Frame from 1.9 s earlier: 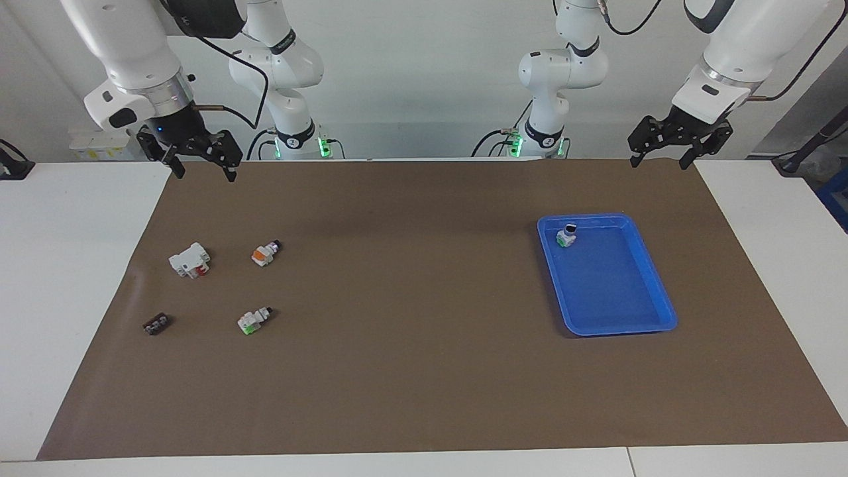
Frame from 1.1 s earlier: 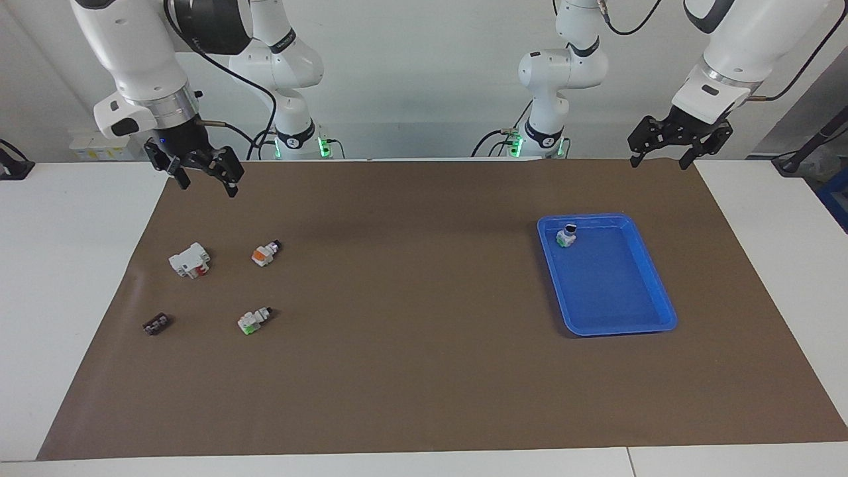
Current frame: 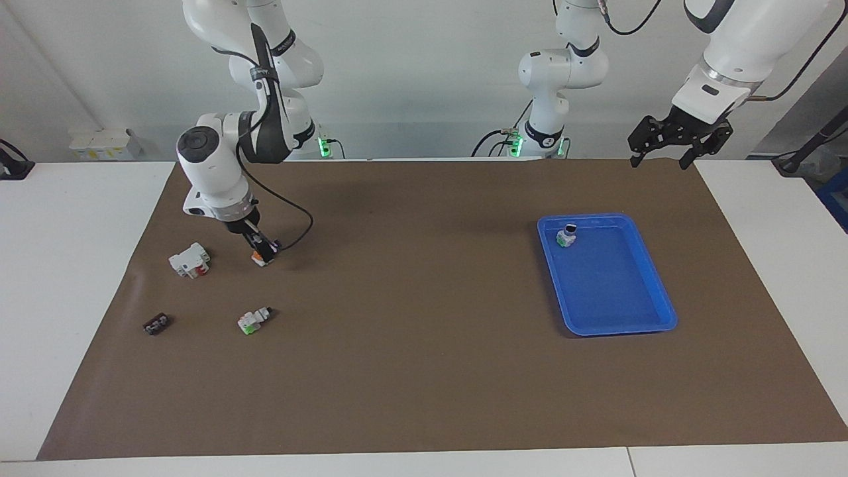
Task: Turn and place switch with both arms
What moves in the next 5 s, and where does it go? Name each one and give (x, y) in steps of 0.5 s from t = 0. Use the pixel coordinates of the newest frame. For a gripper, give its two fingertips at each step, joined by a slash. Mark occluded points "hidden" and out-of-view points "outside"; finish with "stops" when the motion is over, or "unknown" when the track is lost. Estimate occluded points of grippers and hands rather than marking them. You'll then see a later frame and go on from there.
orange and white rotary switch: (266, 253) (266, 253) (271, 250) (289, 231) (345, 201) (410, 165) (438, 157) (497, 148) (507, 144) stops
robot's left gripper: (637, 163)/(682, 165) (637, 163)/(682, 165) (637, 163)/(682, 165) (637, 163)/(682, 165) (637, 163)/(682, 165) (637, 163)/(682, 165) (637, 163)/(682, 165) (636, 163)/(682, 165) (632, 163)/(678, 165) (596, 154)/(634, 160) (562, 142)/(586, 142)
robot's right gripper: (250, 238)/(269, 260) (257, 248)/(274, 270) (262, 257)/(269, 267) (278, 238)/(285, 248) (336, 206)/(343, 218) (404, 171)/(411, 183) (460, 154)/(464, 168) (495, 150)/(496, 166) (507, 148)/(508, 163) stops

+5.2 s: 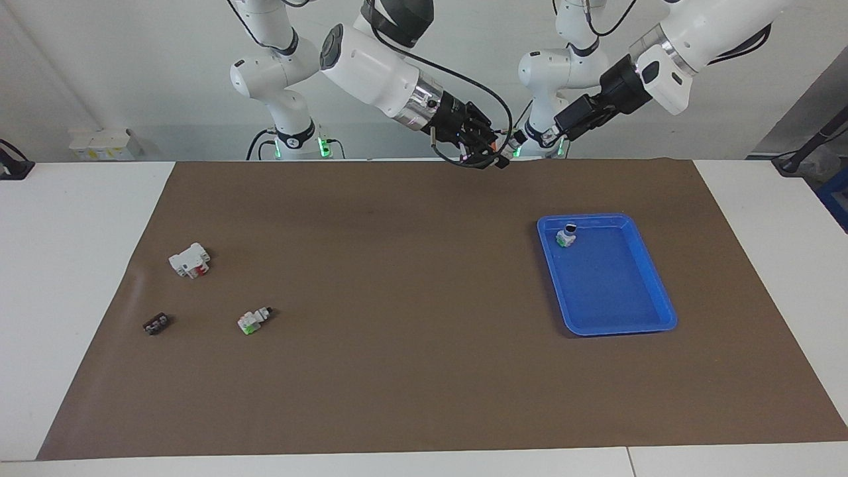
robot's left gripper: (549, 140)/(571, 137) (526, 138)/(532, 134) (513, 137)/(520, 133) (520, 143)/(528, 140) (522, 143)/(524, 142) (521, 142)/(524, 142) (520, 141)/(524, 143) (520, 142)/(523, 146) (519, 141)/(522, 145) (520, 138)/(523, 142) (522, 133)/(525, 137)

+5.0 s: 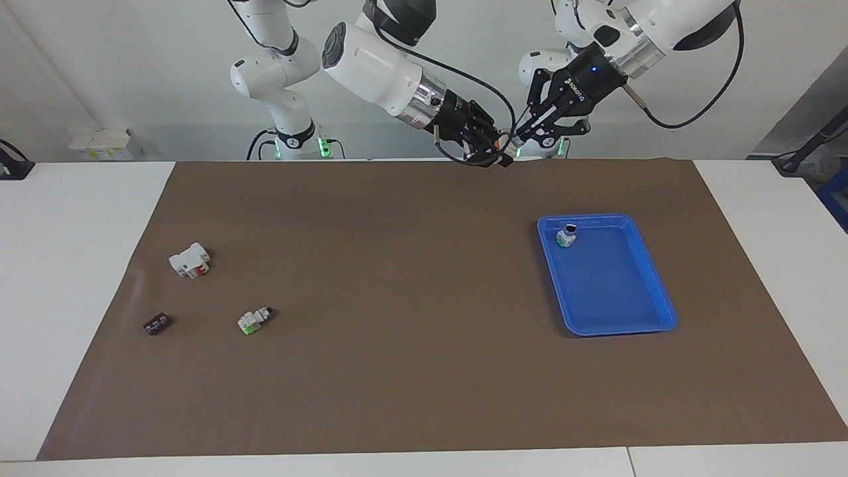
orange and white rotary switch: (509, 147) (509, 148) (525, 160) (541, 184) (569, 207) (601, 228) (602, 240) (597, 243) stops
robot's left gripper: (522, 133)/(525, 137) (522, 133)/(525, 137) (539, 141)/(542, 145) (560, 182)/(563, 185) (594, 208)/(597, 211) (617, 224)/(620, 226) (605, 232)/(608, 235) (602, 239)/(605, 241) (599, 235)/(616, 245) (596, 220)/(635, 232) (607, 210)/(649, 219)
robot's right gripper: (509, 148)/(511, 162) (505, 147)/(508, 163) (472, 136)/(482, 168) (413, 140)/(435, 161) (342, 181)/(375, 190) (244, 210)/(288, 214) (217, 194)/(263, 200) (199, 178)/(245, 183) (200, 172)/(246, 177) stops

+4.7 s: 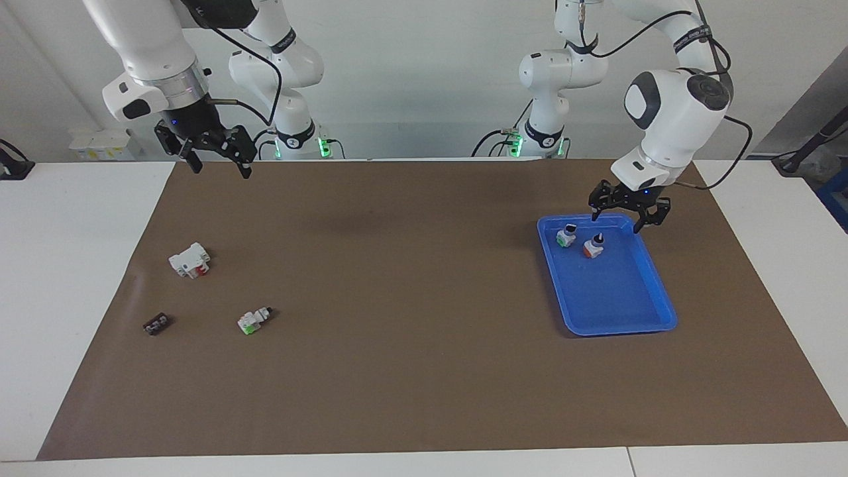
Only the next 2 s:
robot's left gripper: (598, 218)/(638, 227) (621, 199)/(667, 208) (633, 174)/(679, 181) (633, 167)/(678, 170) (637, 166)/(682, 167)
robot's right gripper: (201, 170)/(247, 175) (185, 172)/(232, 176) stops

